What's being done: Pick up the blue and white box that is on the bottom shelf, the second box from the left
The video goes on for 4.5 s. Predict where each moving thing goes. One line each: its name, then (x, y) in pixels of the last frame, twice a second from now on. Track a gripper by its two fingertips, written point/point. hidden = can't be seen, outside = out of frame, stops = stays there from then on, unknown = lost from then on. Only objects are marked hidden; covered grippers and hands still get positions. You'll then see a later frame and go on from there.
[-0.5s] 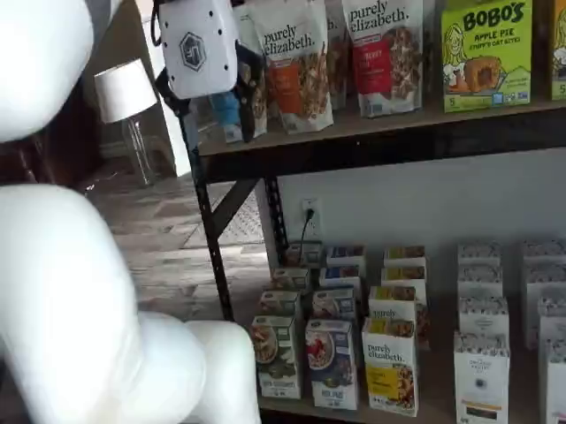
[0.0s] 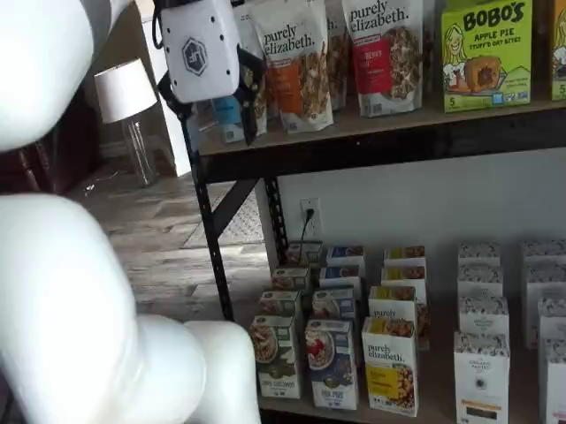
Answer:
gripper: (197, 142)/(248, 135) (204, 161)/(253, 157) (215, 196)/(262, 194) (227, 232)/(271, 233) (240, 261)/(281, 262) (245, 279)/(284, 281) (252, 294)/(288, 295) (272, 297)/(307, 297) (281, 303)/(316, 303) (287, 309)/(321, 309)

